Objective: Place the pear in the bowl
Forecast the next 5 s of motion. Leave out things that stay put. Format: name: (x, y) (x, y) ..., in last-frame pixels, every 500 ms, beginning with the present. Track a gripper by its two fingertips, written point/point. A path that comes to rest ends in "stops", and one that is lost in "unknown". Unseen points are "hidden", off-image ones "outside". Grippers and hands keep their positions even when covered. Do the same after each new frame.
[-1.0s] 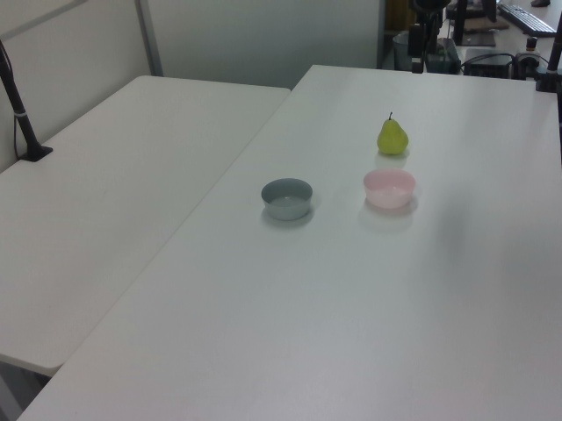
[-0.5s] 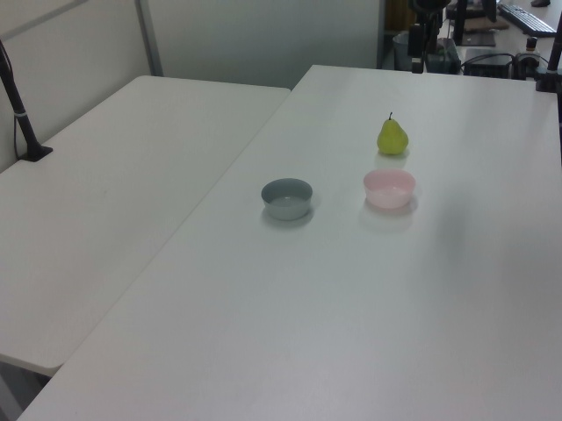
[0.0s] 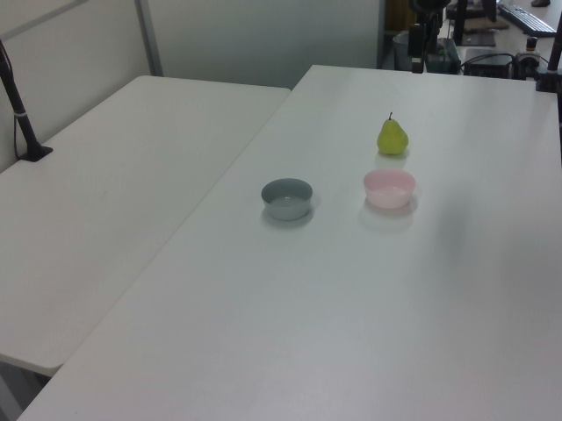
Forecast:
green pear: (393, 138) (393, 138) (393, 138) (393, 138) (393, 138) (393, 138) (393, 138) (393, 138) (392, 137) (391, 122) (396, 84)
gripper: (430, 54)/(418, 72) (430, 56)/(417, 74) (424, 59)/(413, 78) (423, 64)/(414, 82) (415, 84)/(408, 102) (405, 113)/(399, 132) (397, 123)/(390, 142) (396, 131)/(389, 149) (396, 135)/(390, 150) (392, 123)/(386, 138) (400, 78)/(392, 92)

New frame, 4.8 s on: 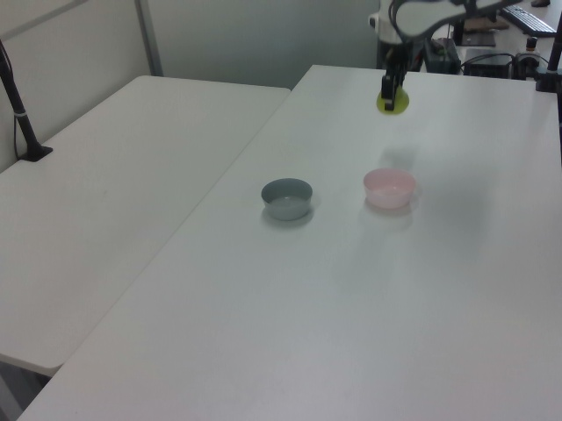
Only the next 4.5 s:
green pear: (393, 97) (404, 57) (395, 66) (395, 87) (397, 123) (394, 152) (392, 169) (391, 176) (394, 182) (394, 182)
gripper: (397, 96)/(390, 110) (409, 54)/(401, 67) (398, 67)/(392, 80) (396, 85)/(392, 100) (399, 120)/(397, 137) (397, 150)/(395, 167) (393, 166)/(390, 183) (392, 171)/(390, 188) (393, 168)/(389, 189) (385, 150)/(377, 171)

